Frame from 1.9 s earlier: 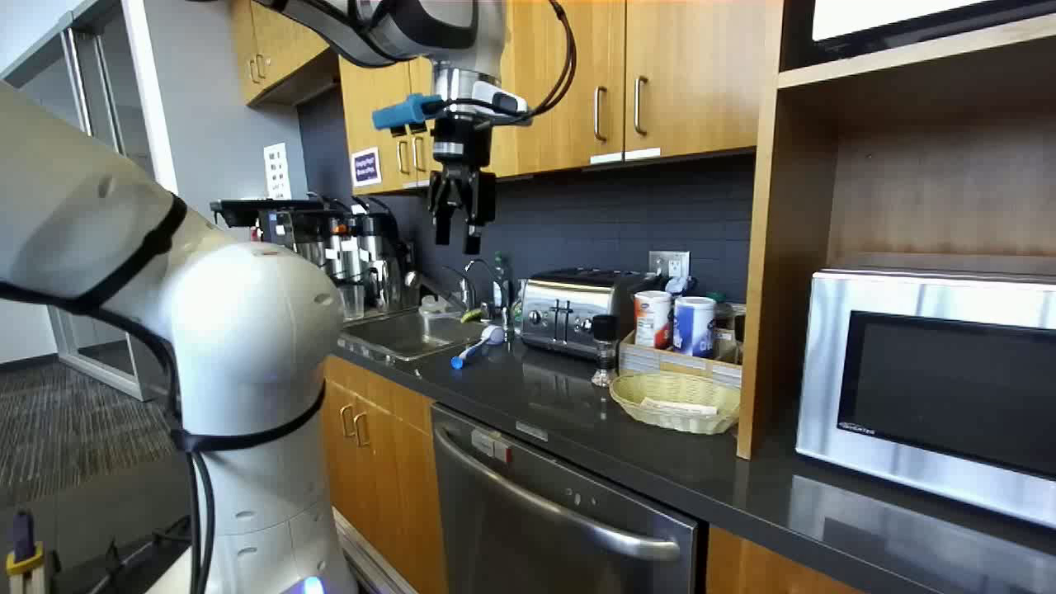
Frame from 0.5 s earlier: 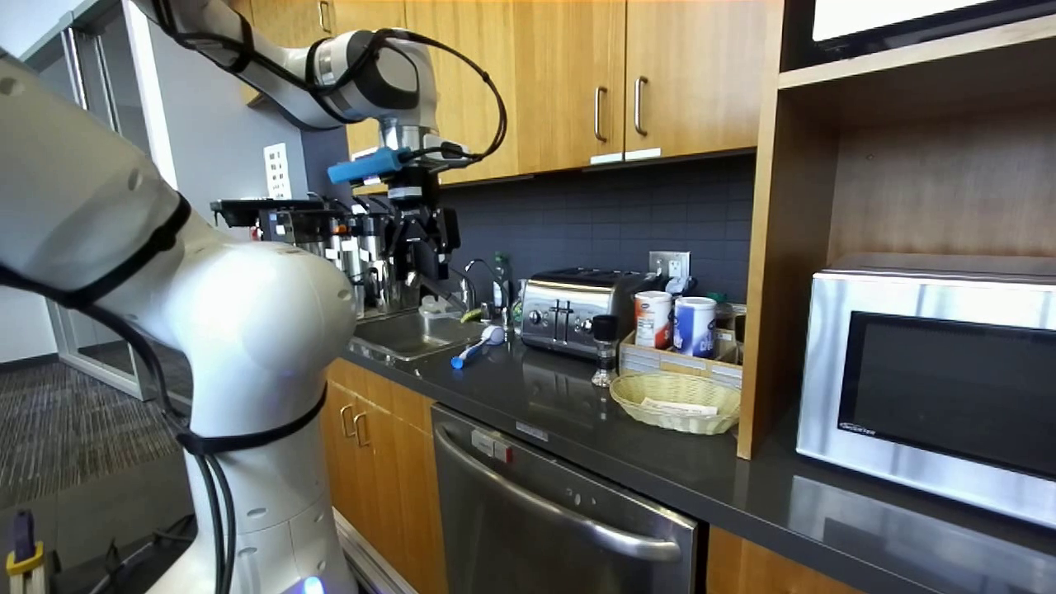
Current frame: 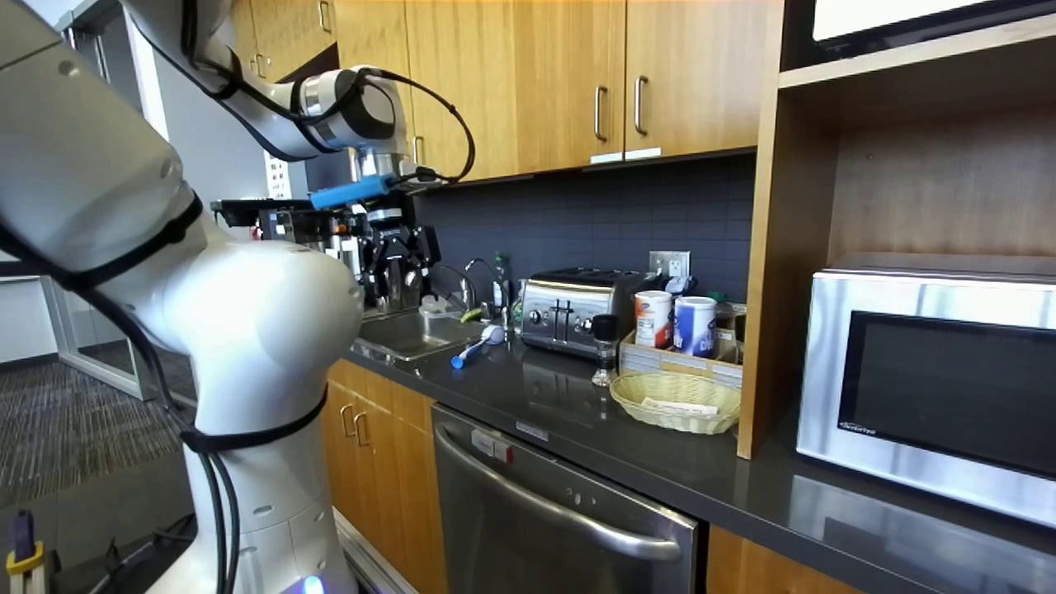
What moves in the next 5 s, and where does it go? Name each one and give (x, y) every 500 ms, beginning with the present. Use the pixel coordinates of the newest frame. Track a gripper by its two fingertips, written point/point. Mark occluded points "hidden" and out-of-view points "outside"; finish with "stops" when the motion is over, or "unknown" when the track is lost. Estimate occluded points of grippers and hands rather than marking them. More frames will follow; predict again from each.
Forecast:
gripper: (426, 294)/(386, 298) (425, 305)/(387, 314) (436, 306)/(399, 318) (444, 305)/(409, 319) (436, 311)/(403, 326) (437, 312)/(403, 326) (442, 312)/(409, 325) (452, 302)/(419, 314) (446, 317)/(413, 327) (446, 324)/(414, 334) (461, 328)/(429, 337)

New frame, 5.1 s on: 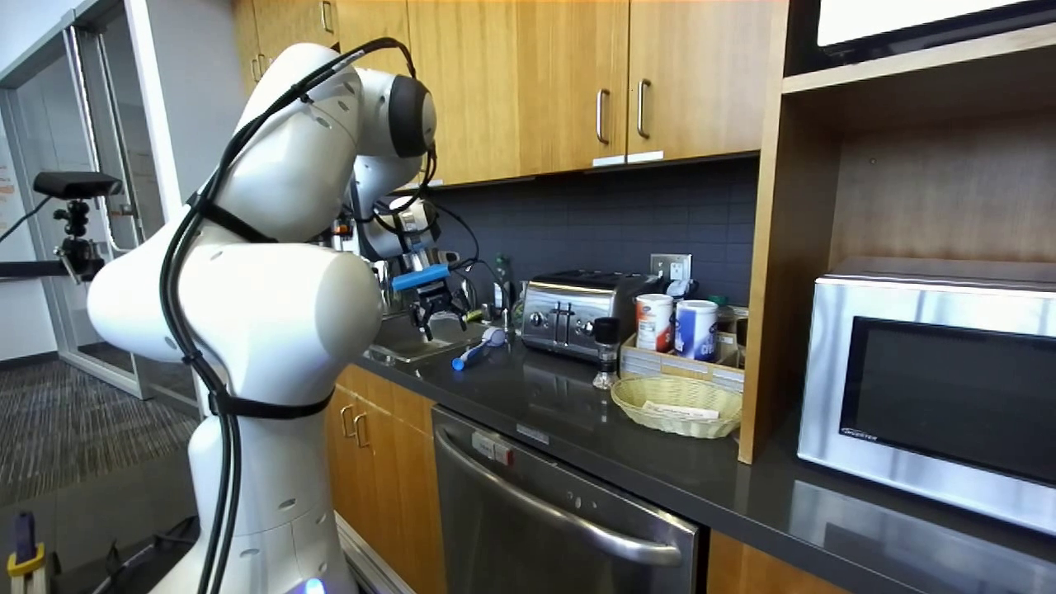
gripper: (464, 329)/(432, 338) (482, 336)/(451, 345) (480, 351)/(449, 360) (480, 353)/(449, 361) (484, 352)/(456, 360) (486, 355)/(462, 361) (475, 359)/(466, 361) (476, 359)/(468, 361) (492, 351)/(484, 354) (491, 341)/(483, 343) (489, 333)/(480, 336)

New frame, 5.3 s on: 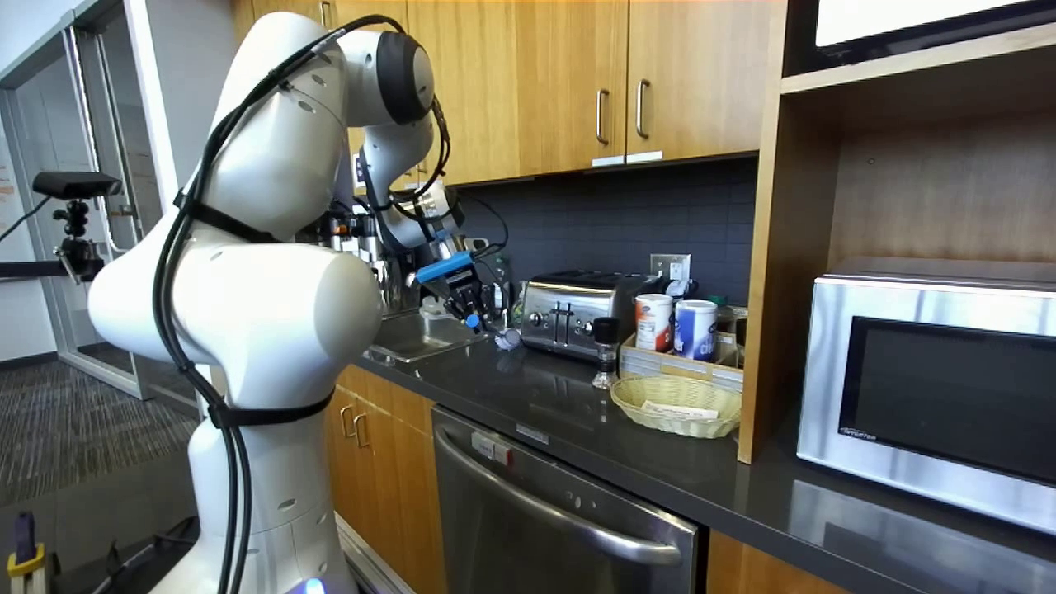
blue and white dish brush: (493, 333) (491, 334) (489, 334) (487, 336) (483, 342) (469, 349) (454, 352) (443, 354) (434, 354) (425, 355) (414, 354)
gripper: (487, 328)/(479, 331) (480, 324)/(471, 328) (477, 316)/(469, 320) (472, 311)/(463, 317) (466, 317)/(458, 323) (453, 324)/(445, 331) (433, 332)/(425, 339) (426, 335)/(417, 343) (417, 337)/(408, 344) (408, 339)/(400, 347) (398, 336)/(390, 344)

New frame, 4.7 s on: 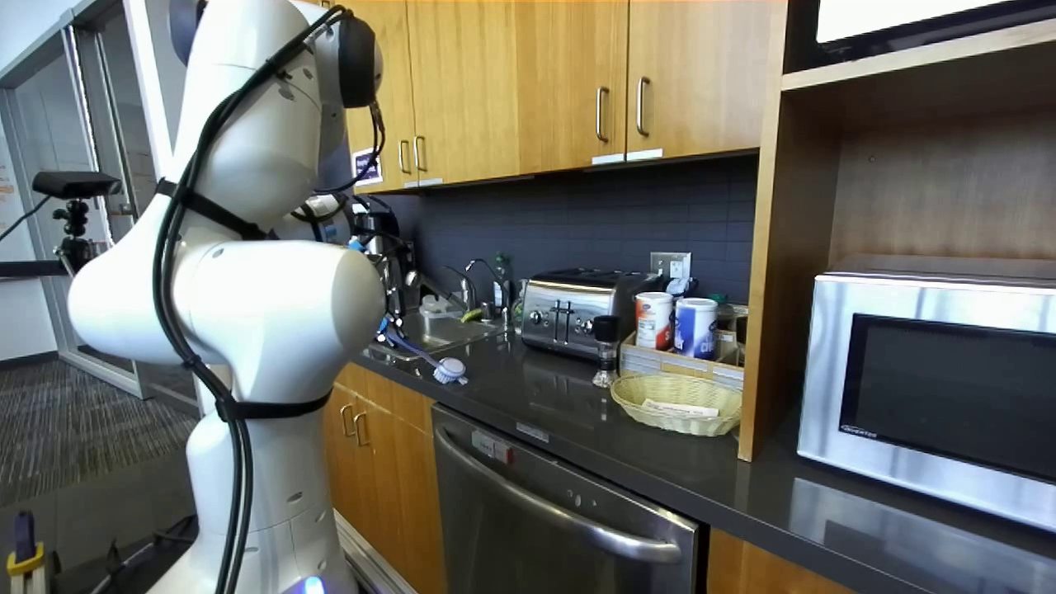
blue and white dish brush: (422, 355) (410, 353) (402, 349) (394, 346) (397, 343) (414, 343) (412, 345) (422, 346) (431, 347) (427, 349) (415, 349)
gripper: (406, 339)/(397, 347) (394, 335)/(386, 343) (389, 333)/(381, 340) (384, 332)/(376, 339) (390, 330)/(382, 337) (409, 330)/(401, 337) (405, 334)/(397, 340) (412, 330)/(403, 336) (423, 326)/(414, 332) (412, 329)/(403, 336) (400, 329)/(391, 337)

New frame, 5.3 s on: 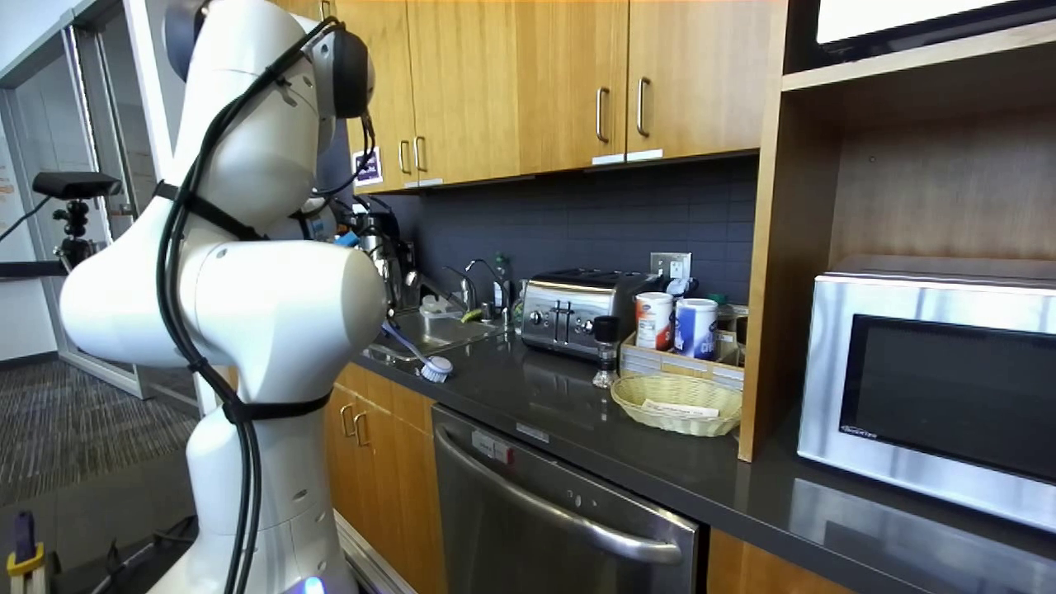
blue and white dish brush: (411, 348) (407, 347) (403, 346) (400, 345) (397, 345) (402, 343) (414, 340) (426, 337) stops
gripper: (398, 328)/(389, 336) (393, 325)/(385, 332) (388, 322)/(380, 330) (382, 321)/(375, 328) (378, 321)/(372, 328) (378, 319)/(372, 326) (399, 315)/(393, 322) (414, 316)/(407, 323) stops

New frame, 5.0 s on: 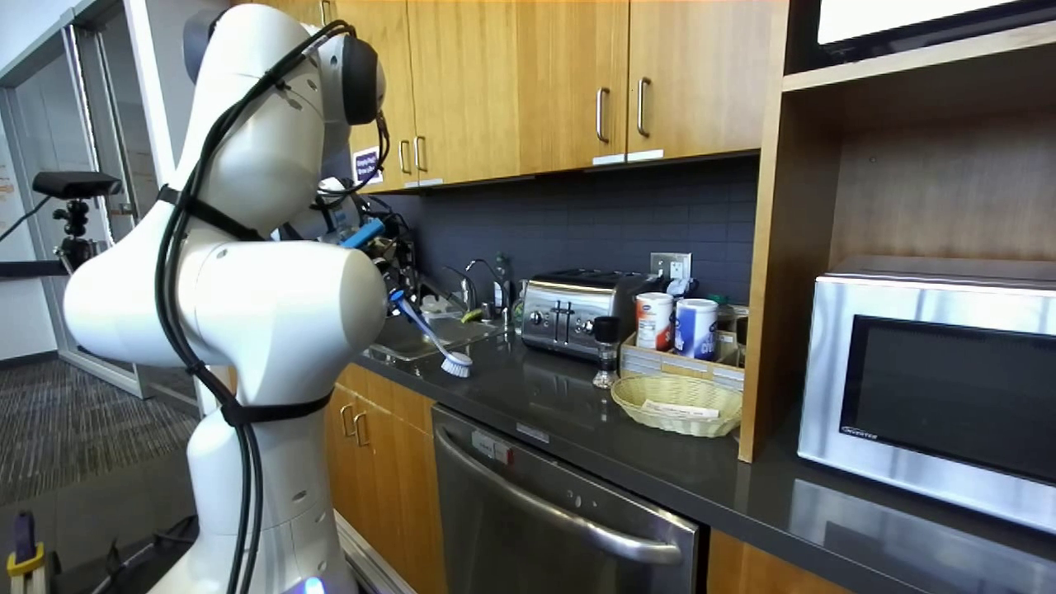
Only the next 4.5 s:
blue and white dish brush: (434, 340) (423, 342) (413, 345) (405, 346) (402, 345) (399, 345) (400, 343) (405, 339) (411, 336) (414, 333)
gripper: (420, 313)/(411, 320) (402, 320)/(394, 327) (394, 321)/(386, 328) (387, 321)/(380, 328) (384, 320)/(377, 326) (380, 319)/(373, 326) (379, 319)/(373, 325) (386, 312)/(379, 319) (397, 307)/(390, 313) (399, 307)/(392, 313)

